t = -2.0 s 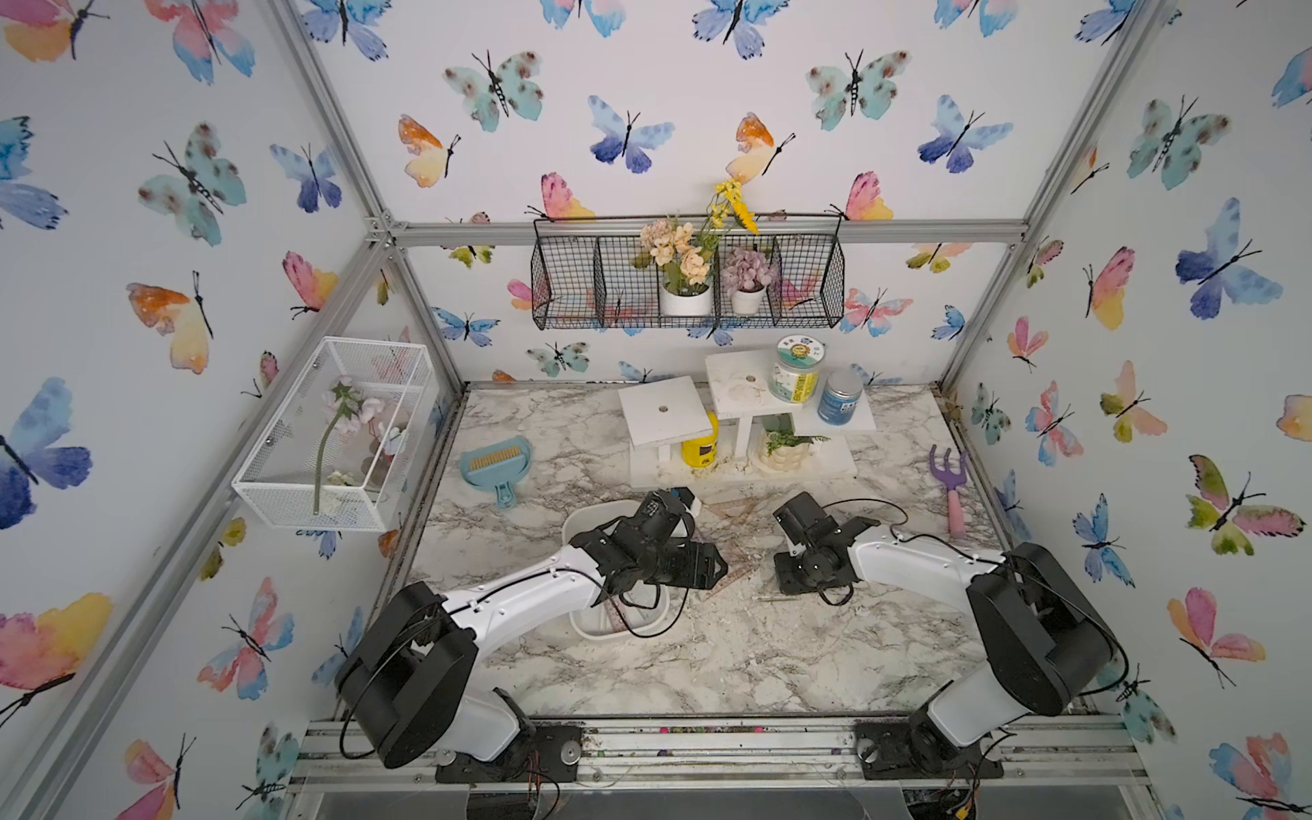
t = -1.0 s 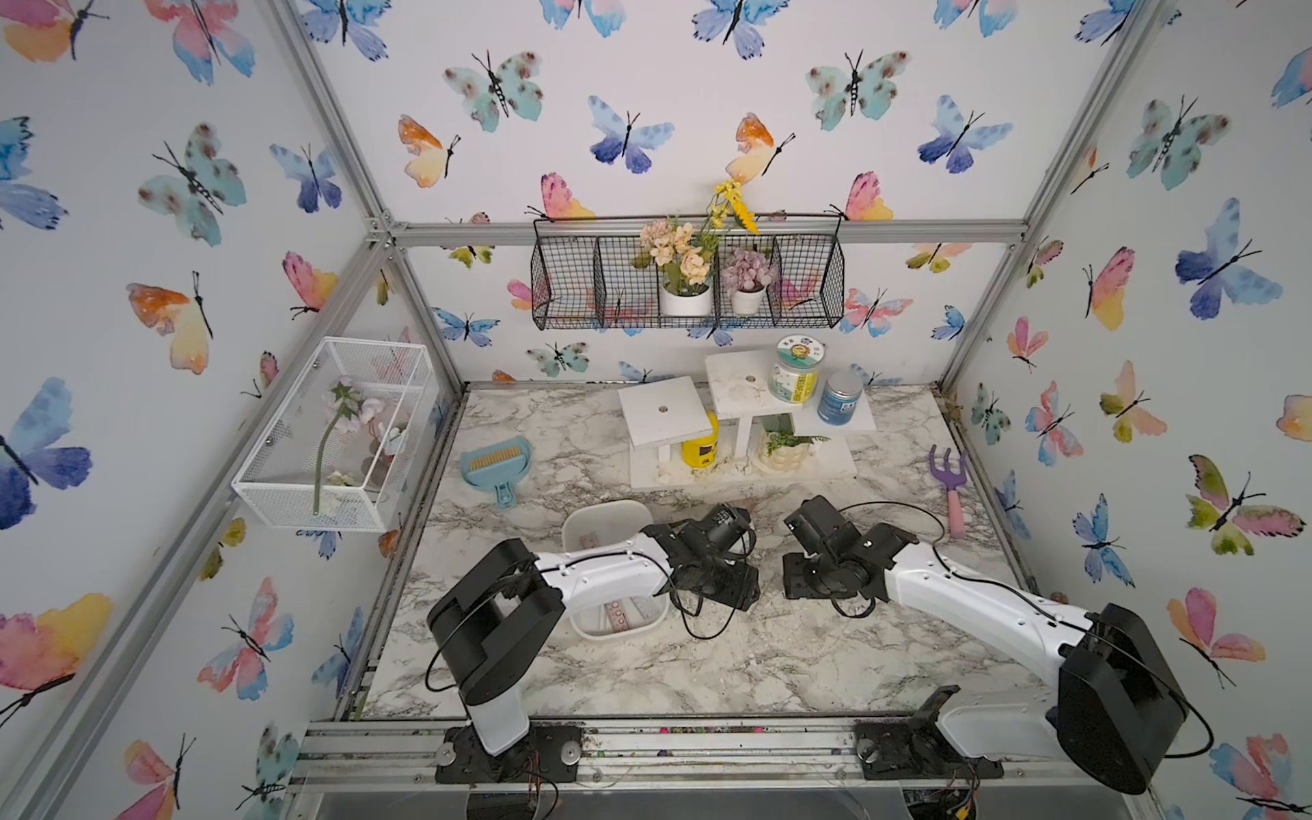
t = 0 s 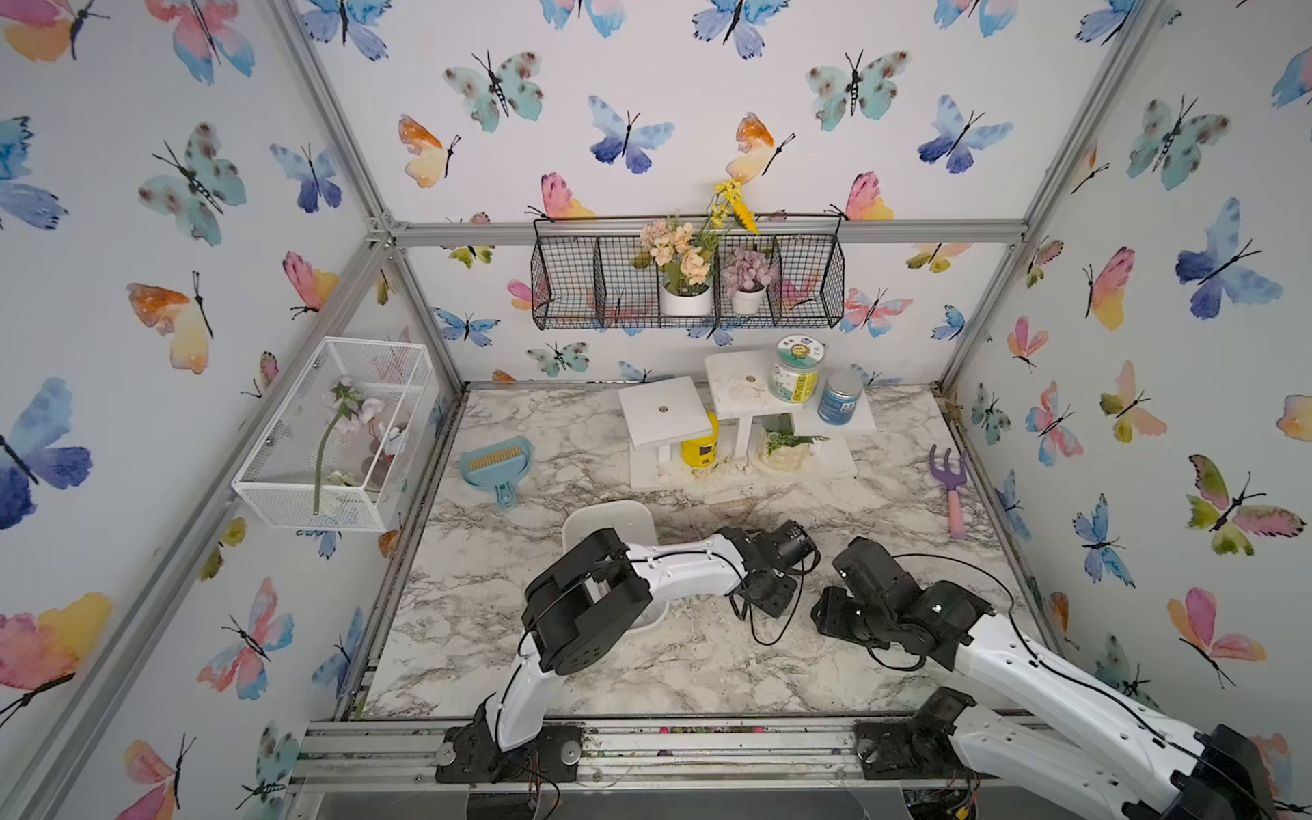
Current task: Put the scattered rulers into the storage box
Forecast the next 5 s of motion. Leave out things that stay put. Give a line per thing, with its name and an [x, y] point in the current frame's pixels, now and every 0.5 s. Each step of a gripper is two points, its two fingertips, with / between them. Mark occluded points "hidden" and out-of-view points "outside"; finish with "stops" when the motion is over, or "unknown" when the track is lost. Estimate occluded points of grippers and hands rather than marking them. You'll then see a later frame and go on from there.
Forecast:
left gripper: [767, 605]/[781, 590] [768, 609]/[782, 594] [765, 609]/[779, 594] [756, 605]/[769, 594] [756, 602]/[766, 593] [756, 600]/[764, 591] [754, 601]/[761, 592] [756, 556]/[761, 547] [642, 545]/[644, 533] [613, 539]/[615, 519] [615, 546]/[620, 526]
right gripper: [814, 619]/[816, 607] [814, 622]/[816, 610] [808, 635]/[812, 623] [789, 617]/[793, 607] [785, 609]/[789, 600] [781, 602]/[785, 593] [777, 597]/[781, 588] [771, 564]/[773, 556] [701, 504]/[703, 496] [633, 545]/[636, 537] [644, 542]/[646, 534]

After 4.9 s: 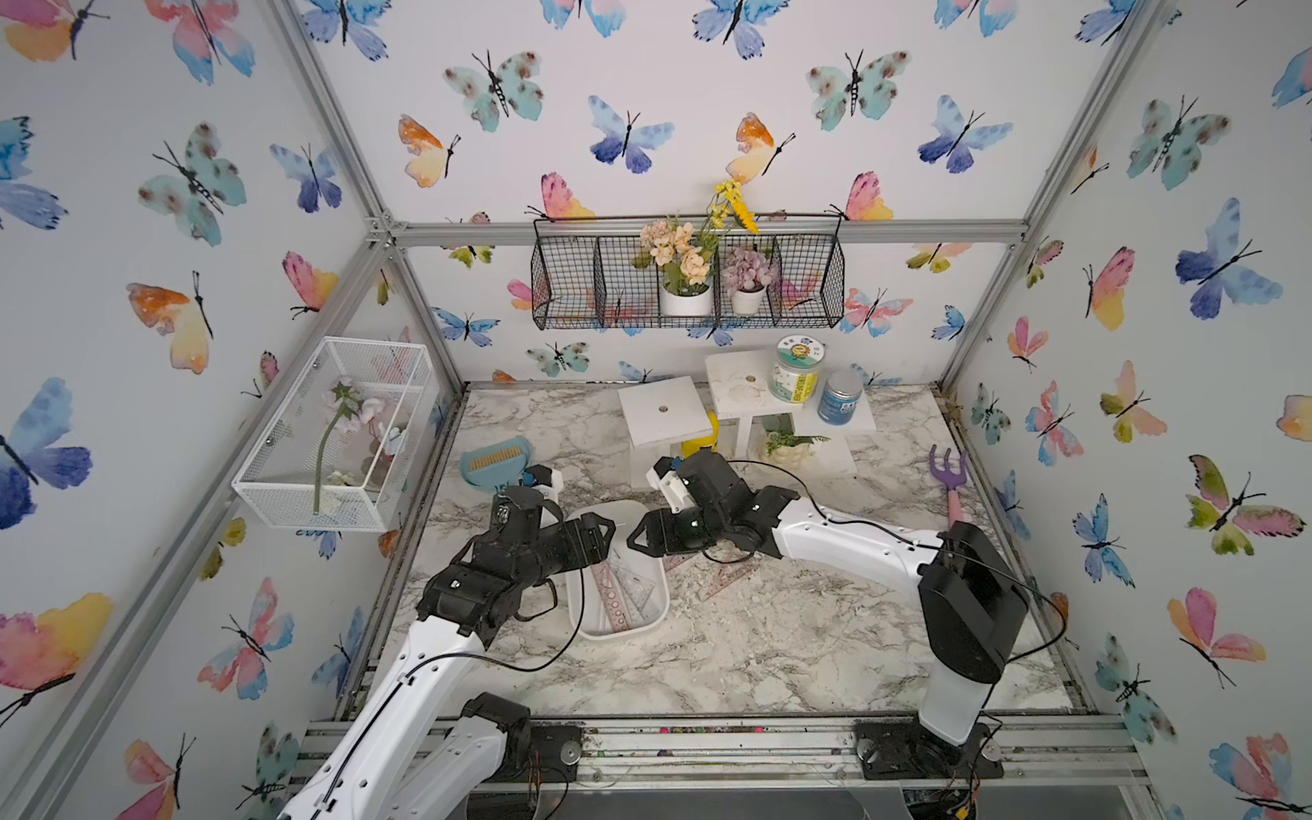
left gripper: [609, 543]/[613, 523] [642, 558]/[646, 541] [687, 562]/[691, 547] [712, 574]/[720, 559] [721, 581]/[731, 568] [738, 590]/[746, 577] [759, 602]/[765, 590] [739, 592]/[742, 580] [706, 580]/[708, 567] [703, 565]/[705, 551] [702, 563]/[704, 549]
right gripper: [627, 545]/[629, 537] [711, 531]/[711, 523] [750, 560]/[750, 549] [773, 575]/[773, 565] [780, 573]/[782, 563] [784, 572]/[786, 562] [790, 573]/[792, 563] [782, 565]/[785, 555] [737, 562]/[737, 553] [716, 560]/[716, 552] [718, 565]/[718, 556]

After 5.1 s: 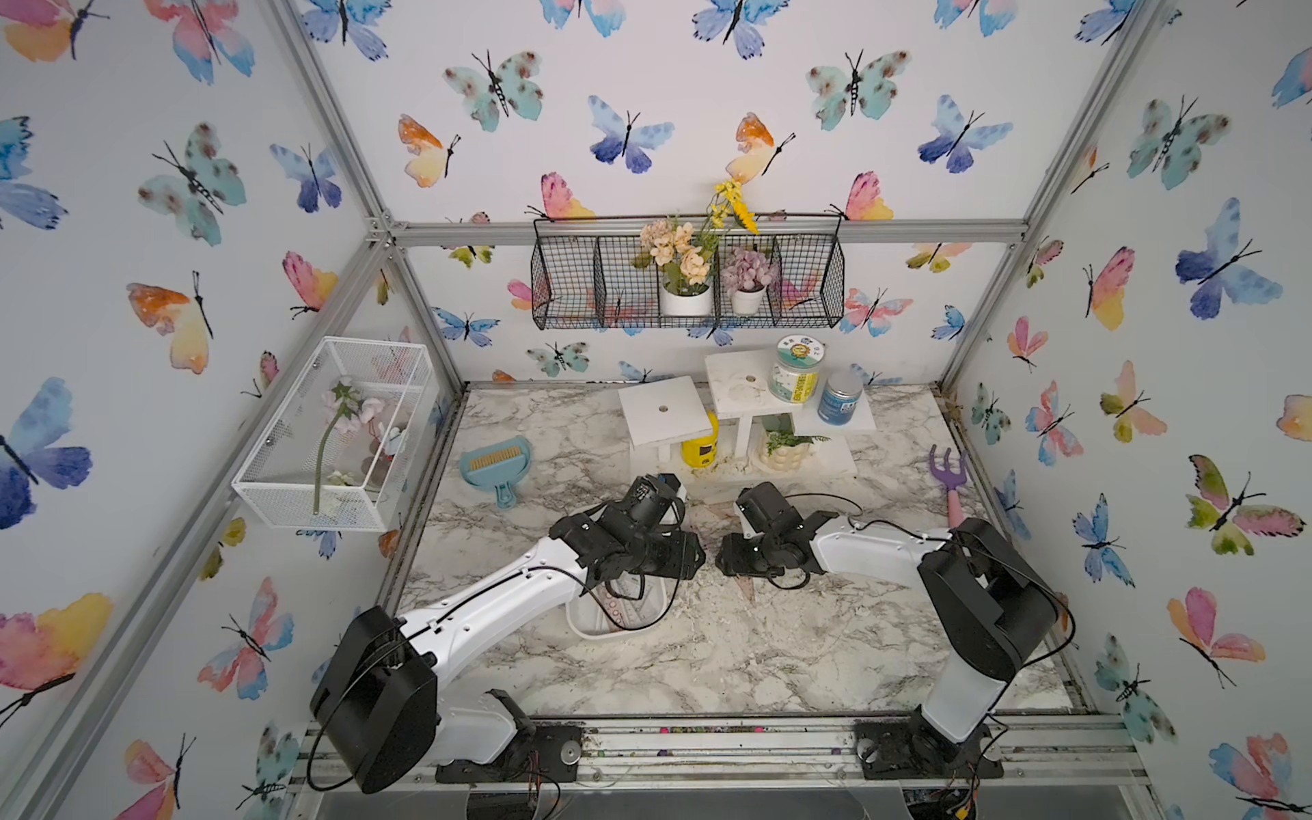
left gripper: [701, 564]/[703, 549] [710, 570]/[712, 557] [720, 576]/[722, 564] [724, 574]/[726, 560] [723, 570]/[725, 558] [722, 571]/[724, 559] [730, 573]/[736, 562] [744, 576]/[755, 565] [758, 578]/[775, 568] stops
right gripper: [720, 566]/[720, 558] [732, 556]/[733, 546] [744, 545]/[746, 535] [767, 607]/[769, 597] [746, 598]/[748, 589] [747, 580]/[750, 572] [764, 579]/[767, 570] [783, 591]/[785, 581] [802, 603]/[804, 592] stops

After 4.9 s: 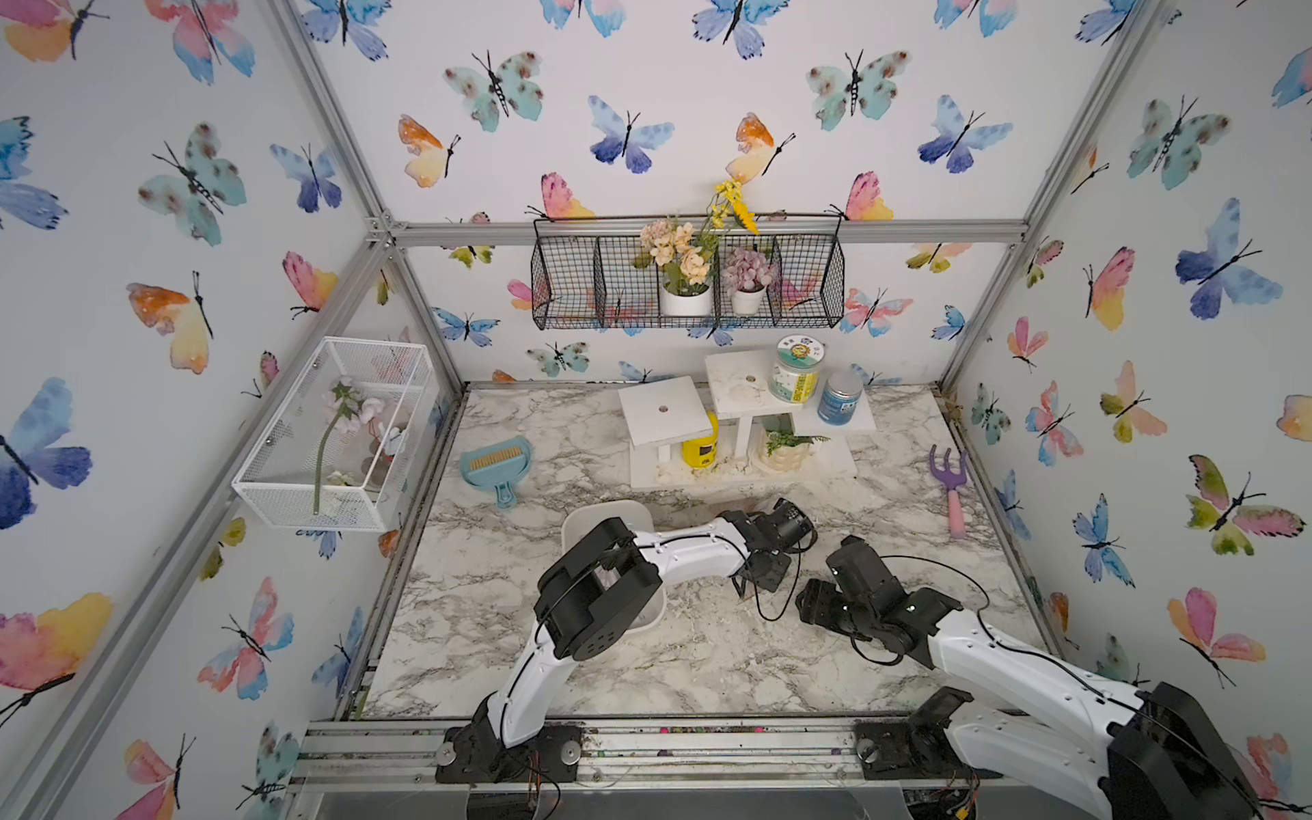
right gripper: [797, 605]/[800, 594] [789, 586]/[791, 576] [787, 580]/[789, 570] [785, 573]/[788, 565] [791, 586]/[793, 578] [791, 591]/[793, 583] [789, 588]/[791, 580] [786, 582]/[788, 574] [784, 575]/[787, 567] [782, 569]/[784, 561] [778, 566]/[780, 558]

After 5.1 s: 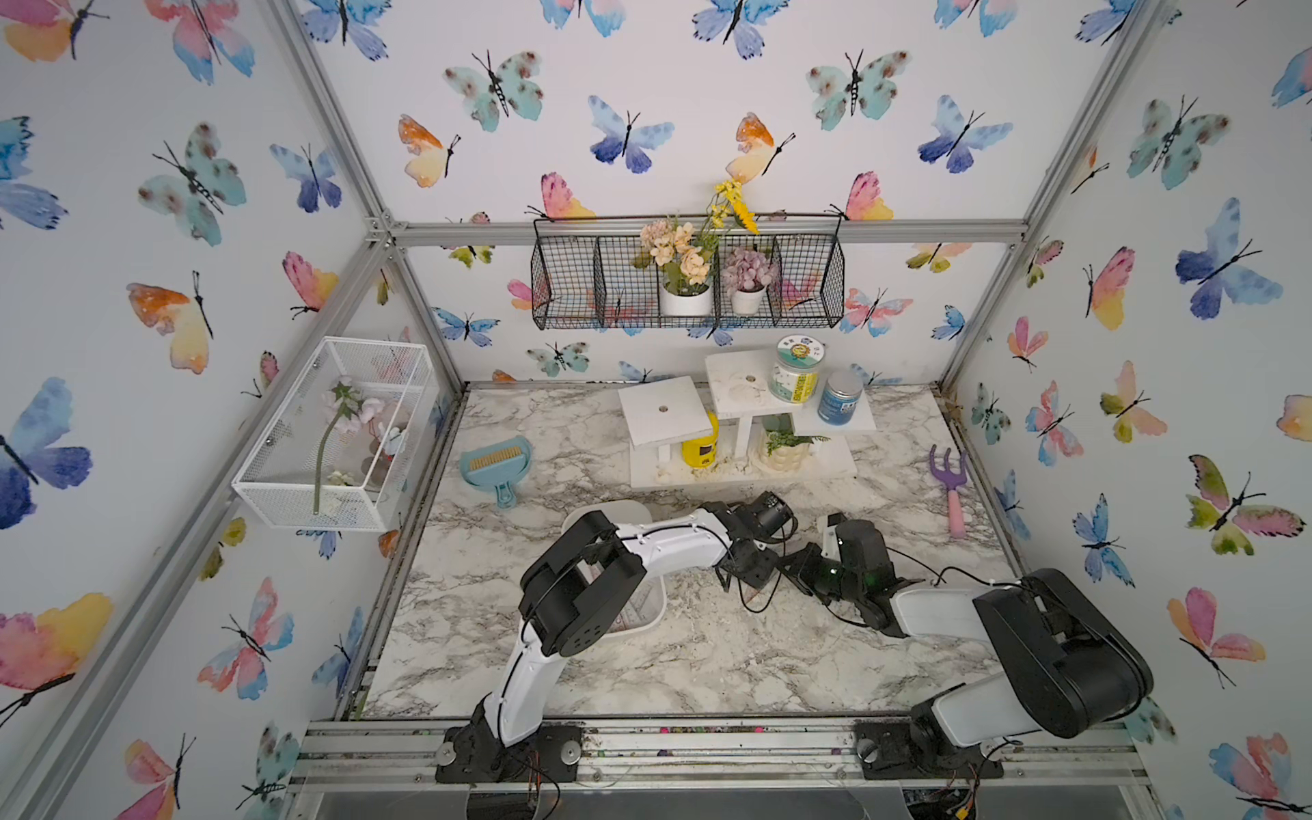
pale pink transparent set square: hidden hidden [651, 555] [604, 561] [600, 577] stops
bright pink transparent set square: hidden hidden [685, 551] [685, 551] [685, 551] [685, 551] [685, 551] [685, 551] [687, 552] [701, 558] [752, 592]
left gripper: [750, 580]/[758, 574] [719, 558]/[725, 551] [663, 531]/[667, 522] [598, 528]/[601, 516] [609, 535]/[613, 515] [629, 538]/[633, 518] [638, 544]/[644, 525] [636, 550]/[642, 530] [636, 551]/[642, 531] [636, 551]/[642, 531] [665, 557]/[671, 538]
right gripper: [777, 566]/[779, 558] [756, 538]/[758, 529] [702, 512]/[704, 504] [620, 519]/[621, 511] [646, 512]/[647, 504] [694, 516]/[694, 507] [682, 536]/[683, 528] [669, 544]/[669, 536] [673, 547]/[673, 539] [689, 558]/[689, 549] [738, 592]/[738, 584]

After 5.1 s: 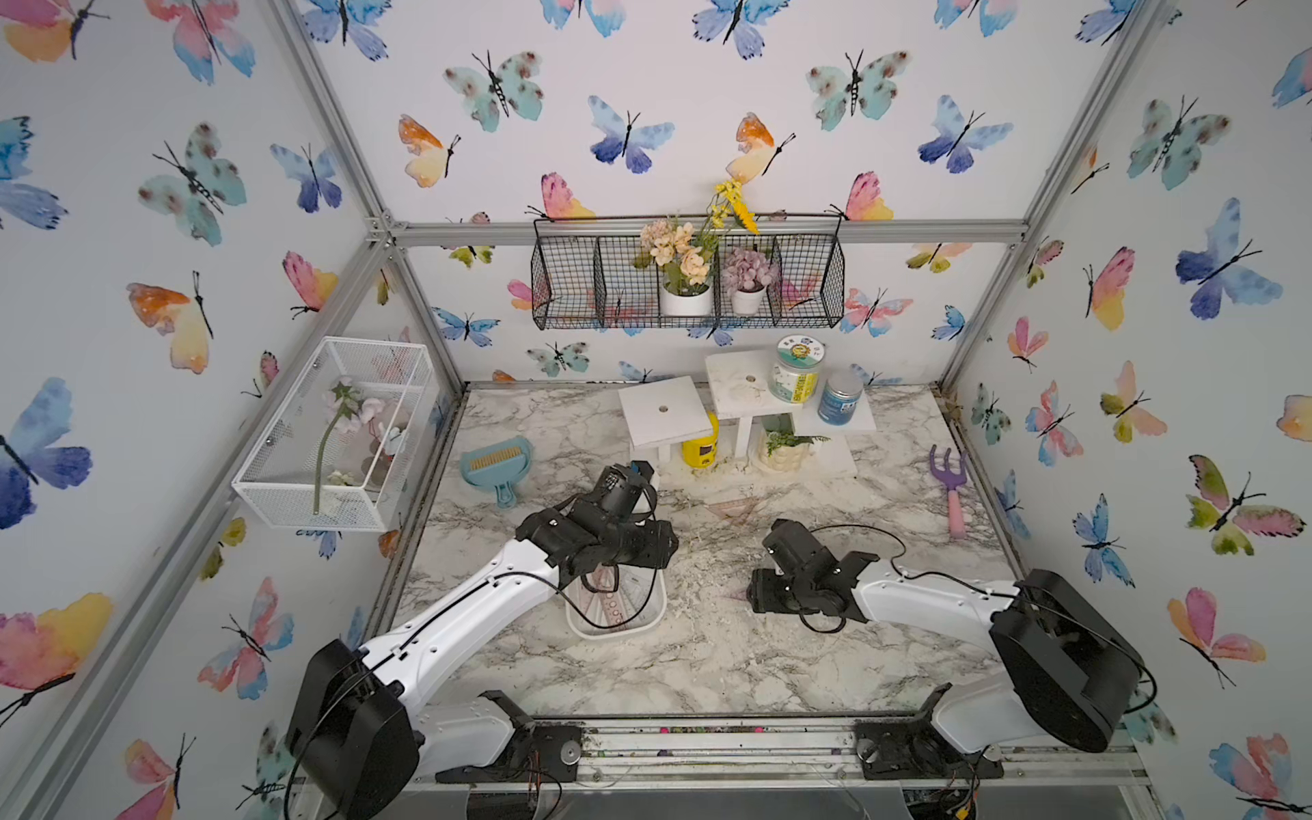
left gripper: [670, 558]/[676, 539] [687, 568]/[694, 549] [690, 570]/[696, 552] [701, 572]/[707, 554] [718, 578]/[724, 562] [718, 578]/[724, 562] [718, 578]/[724, 562] [732, 584]/[740, 568] [753, 590]/[765, 575] [765, 590]/[779, 576] [765, 586]/[779, 574]
right gripper: [748, 599]/[748, 590] [767, 580]/[767, 572] [752, 558]/[752, 550] [762, 552]/[762, 544] [774, 547]/[774, 539] [764, 548]/[764, 540] [764, 558]/[764, 550] [774, 561]/[776, 552] [791, 578]/[793, 568] [802, 601]/[804, 590] [804, 607]/[806, 597]

